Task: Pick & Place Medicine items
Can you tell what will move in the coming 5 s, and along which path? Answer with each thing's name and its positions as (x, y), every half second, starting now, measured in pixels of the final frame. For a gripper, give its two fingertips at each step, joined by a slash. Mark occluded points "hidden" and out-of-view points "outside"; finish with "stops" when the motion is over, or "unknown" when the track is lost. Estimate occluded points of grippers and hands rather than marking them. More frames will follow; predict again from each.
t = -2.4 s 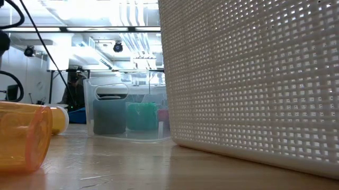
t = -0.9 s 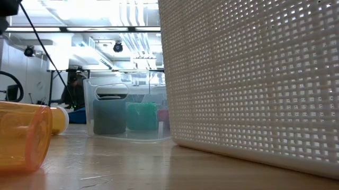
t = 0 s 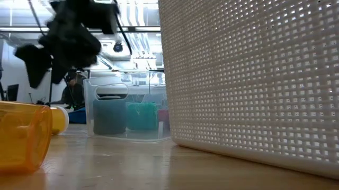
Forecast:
orange pill bottle with white cap: (47, 120) (47, 120) (47, 120) (47, 120) (47, 120) (47, 120) (47, 120) (47, 120) (43, 120) (38, 120) (35, 120)
robot's left gripper: (35, 88)/(55, 84) (76, 99)/(90, 97) (75, 109)/(88, 109) (63, 118)/(76, 117) (62, 117)/(76, 114) (52, 123)/(66, 120) (52, 119)/(68, 116) (65, 112)/(81, 109) (45, 115)/(61, 115) (27, 112)/(44, 113) (11, 107)/(34, 106)

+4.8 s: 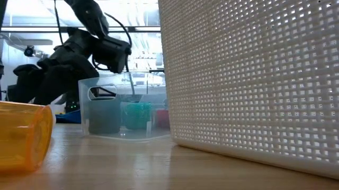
robot's left gripper: (12, 110)/(33, 109) (34, 105)/(58, 102) (35, 106)/(62, 102) (22, 114)/(51, 110) (21, 123)/(50, 119) (26, 125)/(54, 121) (23, 127)/(50, 124) (16, 125)/(45, 126) (43, 116)/(73, 110) (10, 119)/(51, 109) (8, 122)/(51, 112)

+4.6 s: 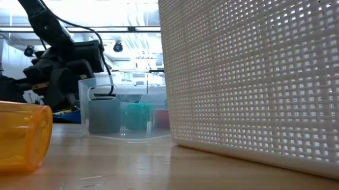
orange pill bottle with white cap: hidden hidden hidden hidden hidden hidden hidden hidden (42, 85) (31, 60) hidden
robot's left gripper: (0, 118)/(44, 108) (10, 123)/(52, 114) (3, 129)/(47, 119) outside/(45, 118) (3, 127)/(45, 117) (8, 126)/(42, 118) (8, 126)/(42, 118) (19, 119)/(49, 111) (45, 85)/(66, 81) (10, 45)/(33, 39) outside

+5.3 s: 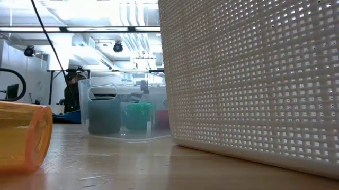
robot's left gripper: outside outside outside outside outside outside outside outside (25, 12)/outside outside outside

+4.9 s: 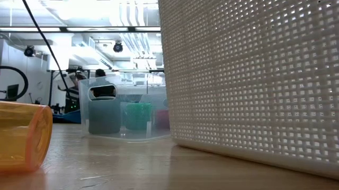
orange pill bottle: (22, 137) (22, 137) (22, 137) (23, 137) (24, 137) (25, 137) (25, 137) (26, 136) (25, 89) hidden hidden

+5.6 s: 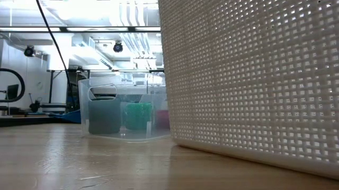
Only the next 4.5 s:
robot's left gripper: outside outside outside outside outside outside outside outside outside (101, 16)/outside

